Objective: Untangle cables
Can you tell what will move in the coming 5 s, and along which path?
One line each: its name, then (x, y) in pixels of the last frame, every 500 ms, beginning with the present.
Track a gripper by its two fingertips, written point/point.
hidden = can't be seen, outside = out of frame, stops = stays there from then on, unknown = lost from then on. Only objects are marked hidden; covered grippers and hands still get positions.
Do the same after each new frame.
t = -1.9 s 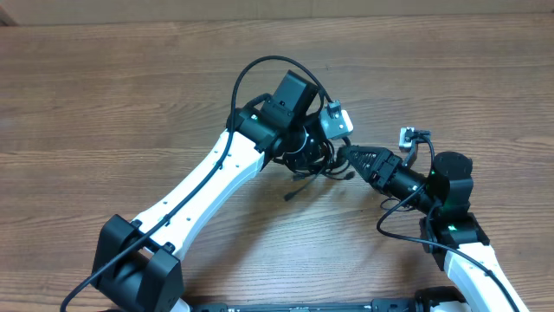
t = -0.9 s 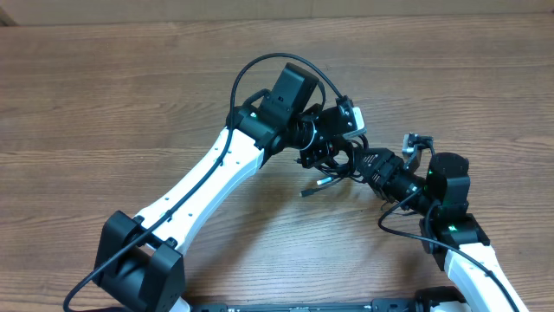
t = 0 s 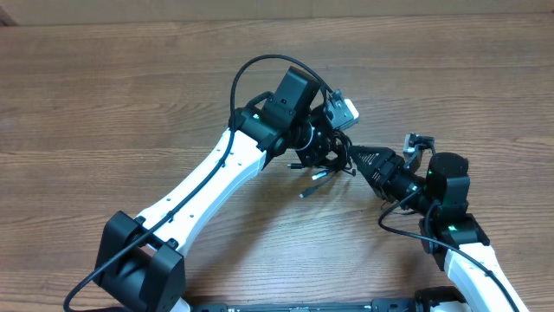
tangled black cables: (328, 159) (330, 162) (334, 175) (341, 177) (347, 179) (349, 178) (344, 167) (334, 154) (328, 149) (304, 127) (318, 146)
robot's left gripper: (333, 140)/(333, 141) (333, 144)/(333, 144) (340, 158)/(340, 158) (354, 160)/(354, 160) (363, 162)/(363, 162) (364, 162)/(364, 162) (349, 148)/(349, 148) (336, 134)/(336, 134) (327, 123)/(328, 123) (314, 106)/(315, 106) (323, 136)/(323, 136)
robot's right gripper: (350, 151)/(358, 164) (353, 155)/(360, 169) (357, 153)/(364, 168) (357, 154)/(364, 168) (358, 157)/(362, 165) (360, 161)/(361, 162) (361, 161)/(361, 161) (353, 150)/(354, 151) (346, 153)/(348, 154) (337, 158)/(352, 162) (345, 154)/(361, 167)

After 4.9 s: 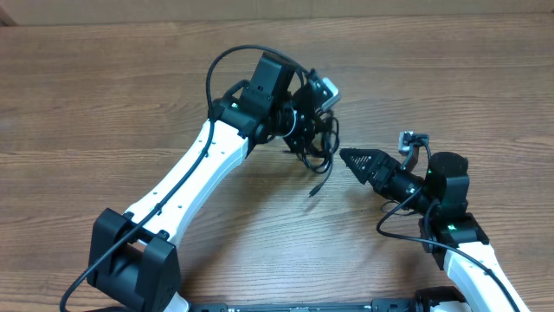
tangled black cables: (317, 144) (324, 155) (331, 166) (334, 172) (339, 178) (343, 183) (344, 182) (348, 170) (343, 159) (335, 148) (324, 134)
robot's left gripper: (323, 127)/(323, 127) (331, 147)/(331, 147) (344, 150)/(344, 150) (355, 161)/(355, 161) (363, 169)/(363, 170) (368, 175)/(368, 175) (368, 173)/(368, 173) (365, 145)/(365, 146) (354, 125)/(354, 125) (346, 119)/(346, 119) (322, 98)/(322, 98)
robot's right gripper: (343, 154)/(359, 165) (352, 151)/(367, 172) (354, 152)/(369, 171) (354, 151)/(369, 165) (357, 153)/(367, 162) (359, 156)/(364, 161) (361, 158)/(361, 159) (362, 158)/(362, 158) (360, 156)/(360, 157) (355, 156)/(356, 156) (354, 158)/(355, 158)

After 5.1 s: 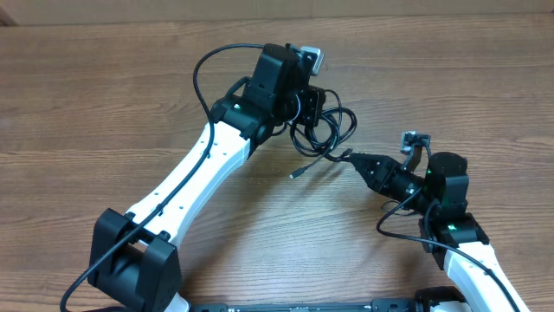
tangled black cables: (321, 131) (325, 127) (323, 124) (313, 141) (311, 159) (314, 191) (314, 198) stops
robot's left gripper: (322, 97)/(323, 97) (323, 95)/(323, 95) (323, 96)/(323, 96) (318, 117)/(319, 117) (317, 140)/(317, 140) (296, 137)/(336, 148) (275, 136)/(317, 147) (243, 125)/(285, 131) stops
robot's right gripper: (354, 160)/(355, 160) (355, 160)/(363, 165) (351, 157)/(369, 168) (351, 157)/(369, 168) (351, 157)/(369, 168) (351, 157)/(369, 168) (351, 157)/(369, 169) (348, 165)/(368, 171) (345, 173)/(366, 173) (335, 189)/(354, 182) (336, 198)/(351, 194)

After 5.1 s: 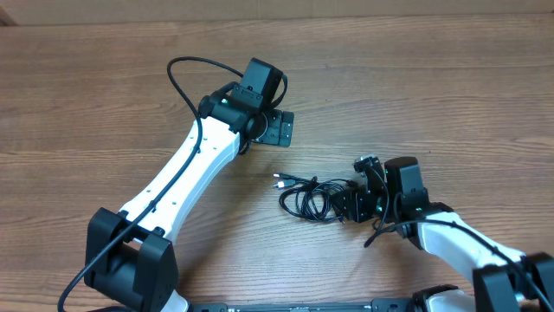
tangled black cables: (314, 198) (309, 197) (306, 172) (315, 154) (324, 150) (322, 152) (313, 158) (313, 156) (317, 156) (320, 158) (324, 162)
robot's left gripper: (242, 125)/(284, 130) (242, 125)/(284, 130) (242, 125)/(284, 130) (242, 125)/(284, 130) (242, 125)/(284, 130) (243, 121)/(286, 126) (239, 115)/(281, 120) (239, 112)/(281, 117) (274, 131)/(299, 138) (288, 141)/(306, 161) (306, 142)/(313, 170)
robot's right gripper: (333, 200)/(348, 195) (332, 196)/(332, 196) (327, 165)/(327, 165) (337, 147)/(337, 147) (343, 144)/(343, 144) (339, 147)/(339, 147) (331, 152)/(331, 152) (329, 150)/(329, 149) (333, 146)/(333, 146) (332, 154)/(332, 153) (344, 148)/(344, 148)

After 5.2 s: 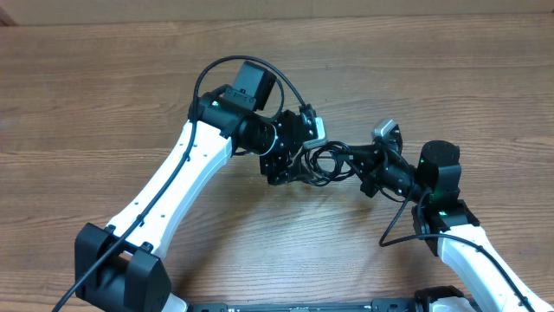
tangled black cables: (325, 163) (321, 165) (316, 168) (311, 170) (306, 168) (298, 162) (296, 158) (310, 161) (318, 162) (319, 166) (322, 169)
robot's left gripper: (307, 142)/(311, 178) (309, 125)/(311, 170) (313, 142)/(314, 159) (322, 151)/(322, 160) (322, 157)/(322, 157) (304, 144)/(304, 144) (303, 142)/(303, 142) (319, 144)/(319, 145) (335, 140)/(335, 141) (349, 158)/(349, 158) (344, 165)/(344, 166)
robot's right gripper: (342, 150)/(342, 150) (331, 160)/(331, 160) (329, 164)/(329, 164) (330, 163)/(330, 163) (330, 164)/(332, 158) (326, 167)/(342, 143) (324, 180)/(334, 152) (325, 181)/(333, 155) (328, 172)/(341, 151) stops

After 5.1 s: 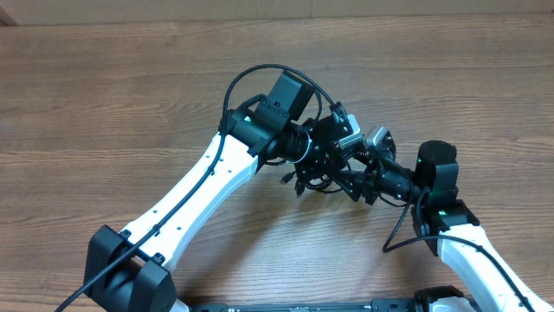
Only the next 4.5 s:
tangled black cables: (322, 170) (323, 172) (324, 171) (319, 166) (308, 172) (297, 179) (302, 187) (304, 190) stops
robot's left gripper: (344, 166)/(344, 166) (343, 164)/(343, 165) (342, 159)/(343, 160) (314, 134)/(314, 134) (293, 121)/(293, 121) (303, 155)/(303, 155) (312, 167)/(313, 168) (326, 176)/(326, 176) (332, 175)/(332, 175) (304, 155)/(304, 155)
robot's right gripper: (329, 170)/(344, 150) (337, 161)/(341, 155) (339, 160)/(339, 160) (334, 162)/(334, 162) (326, 176)/(326, 176) (325, 185)/(329, 168) (324, 191)/(330, 174) (311, 196)/(320, 174) (318, 181)/(318, 180) (314, 182)/(314, 182)

